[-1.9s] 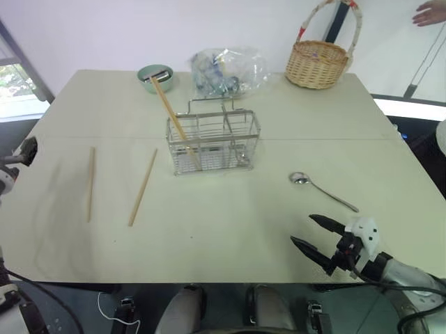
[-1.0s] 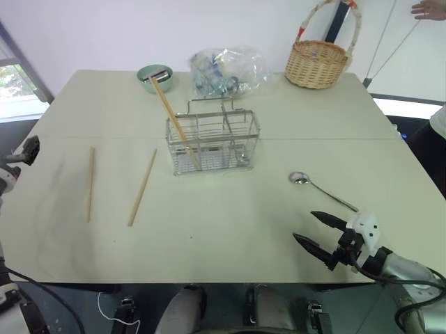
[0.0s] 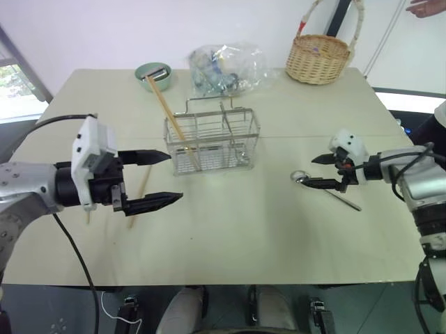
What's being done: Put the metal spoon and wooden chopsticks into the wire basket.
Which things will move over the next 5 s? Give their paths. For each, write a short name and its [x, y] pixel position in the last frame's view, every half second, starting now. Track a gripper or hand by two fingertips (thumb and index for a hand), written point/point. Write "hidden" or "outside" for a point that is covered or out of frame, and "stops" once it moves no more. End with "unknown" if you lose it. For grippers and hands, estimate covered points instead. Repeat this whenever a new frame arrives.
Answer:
metal spoon: [321, 190] [321, 190] [317, 152] [283, 83] [234, 74] [220, 107] [228, 129] [224, 140] [226, 139] stops
wooden chopstick: [91, 184] [91, 184] [87, 186] [84, 188] [80, 190] [79, 191] [79, 190] [82, 188] [82, 188] [86, 185] [87, 165]
wooden chopstick: [143, 187] [143, 187] [140, 189] [137, 190] [134, 191] [133, 191] [134, 191] [137, 189] stops
left gripper: [171, 157]/[183, 194] [174, 145]/[187, 184] [167, 132]/[184, 169] [155, 119]/[176, 153] [147, 113]/[170, 146] [139, 106]/[164, 139] [117, 104]/[141, 130] [62, 136]/[66, 141] [89, 154]/[95, 159] [91, 164]/[97, 167] [86, 141]/[91, 143]
right gripper: [311, 161]/[300, 182] [311, 175]/[306, 183] [308, 143]/[306, 146] [277, 73]/[274, 76] [228, 62]/[225, 64] [220, 74]/[213, 79] [255, 66]/[236, 81] [270, 133]/[270, 167] [268, 147]/[264, 180] [273, 150]/[268, 182] [275, 149]/[268, 180]
human hand: [410, 2]/[406, 9] outside [434, 106]/[431, 111] outside outside outside outside outside outside [406, 115]/[408, 126] [401, 106]/[403, 115]

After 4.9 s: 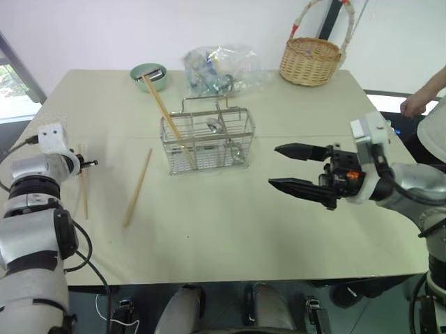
wooden chopstick: [84, 182] [101, 98] [130, 53] [162, 83] [177, 115] [182, 115] [181, 115] [181, 115] [186, 115] stops
wooden chopstick: [139, 187] [139, 187] [139, 187] [139, 187] [139, 187] [139, 187] [139, 187] [139, 187] [138, 186] [102, 131] [100, 69]
left gripper: [86, 161]/[91, 164] [86, 61]/[91, 62] [111, 8]/[116, 9] [150, 39]/[161, 37] [150, 55]/[177, 54] [99, 48]/[112, 53] [136, 131]/[142, 136] [153, 157]/[158, 162] [150, 160]/[153, 163] [94, 102]/[99, 105] [74, 29]/[79, 31]
right gripper: [274, 149]/[268, 180] [279, 148]/[270, 178] [283, 148]/[273, 175] [288, 147]/[275, 173] [290, 144]/[277, 169] [282, 143]/[271, 168] [277, 149]/[267, 175] [275, 156]/[266, 183] stops

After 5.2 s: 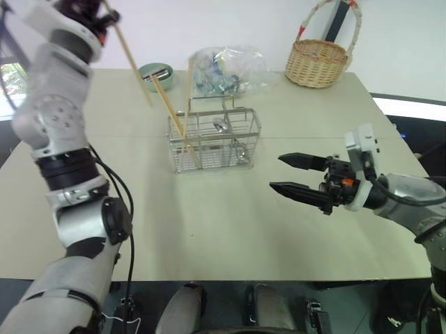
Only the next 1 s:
wooden chopstick: [125, 46] [174, 86] [188, 109]
left gripper: [95, 0]/[100, 0] [164, 48]/[168, 47] [156, 60]/[187, 53]

